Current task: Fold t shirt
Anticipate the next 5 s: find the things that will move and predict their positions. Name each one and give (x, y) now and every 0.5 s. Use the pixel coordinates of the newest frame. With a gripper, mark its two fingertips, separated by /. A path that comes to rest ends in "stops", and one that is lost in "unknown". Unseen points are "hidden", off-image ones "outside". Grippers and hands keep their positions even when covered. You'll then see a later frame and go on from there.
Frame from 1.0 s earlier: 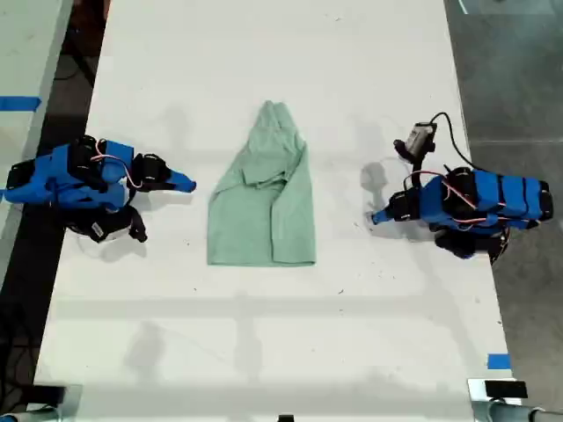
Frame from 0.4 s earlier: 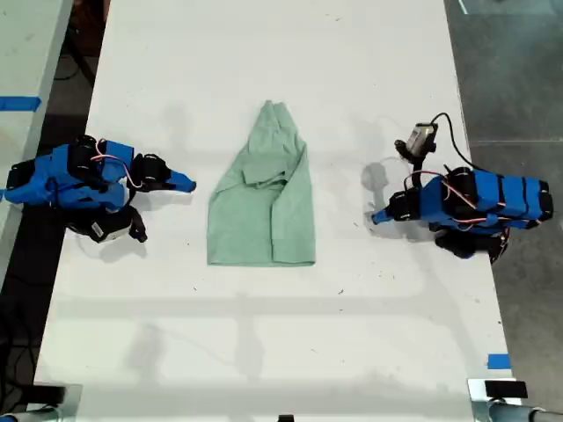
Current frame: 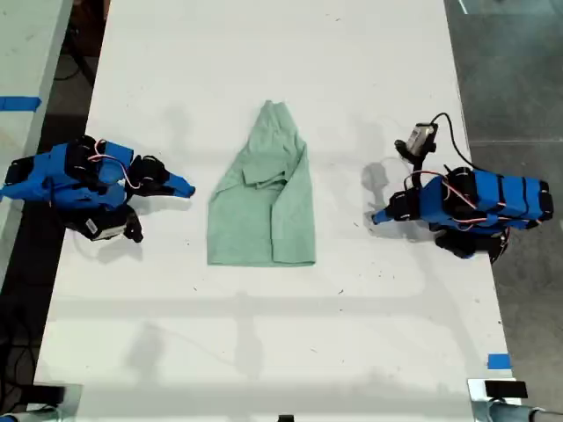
green t-shirt: (267, 199) (267, 199) (267, 199) (265, 200) (266, 204) (271, 206) (279, 199) stops
robot's left gripper: (193, 195)/(193, 195) (196, 210)/(197, 210) (208, 219)/(217, 220) (215, 224)/(217, 224) (228, 228)/(228, 228) (251, 227)/(251, 227) (277, 216)/(283, 217) (276, 212)/(285, 214) (216, 155)/(216, 155) (197, 181)/(198, 181) (197, 180)/(197, 180)

